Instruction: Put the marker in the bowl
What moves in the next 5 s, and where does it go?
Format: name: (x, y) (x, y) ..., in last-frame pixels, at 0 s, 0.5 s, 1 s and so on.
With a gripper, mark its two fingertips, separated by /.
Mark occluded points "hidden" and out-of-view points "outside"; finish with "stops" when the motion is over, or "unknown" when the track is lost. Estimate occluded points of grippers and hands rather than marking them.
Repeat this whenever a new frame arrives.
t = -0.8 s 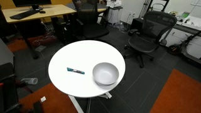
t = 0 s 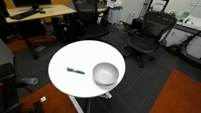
teal marker: (76, 71) (76, 71) (76, 71) (76, 71) (76, 71) (76, 71) (76, 71) (76, 71) (76, 70) (78, 63) (84, 54)
gripper: (3, 19)/(8, 17) (25, 26)/(28, 20) (46, 41)/(50, 33) (60, 56)/(65, 46) (68, 65)/(74, 55) (73, 70)/(79, 61) (76, 74)/(82, 65) (77, 74)/(81, 67) (79, 72)/(81, 70) (80, 67)/(81, 65) (87, 55)/(88, 53)

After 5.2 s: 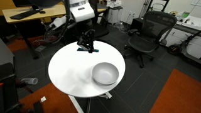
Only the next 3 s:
teal marker: (88, 50) (96, 52) (100, 60) (103, 69) (105, 75) (105, 76) (105, 77)
gripper: (91, 52)/(93, 50) (100, 54)/(101, 52) (105, 58)/(106, 57) (107, 65)/(109, 63) (108, 68)/(112, 63) (107, 68)/(115, 59) (107, 68)/(114, 59)

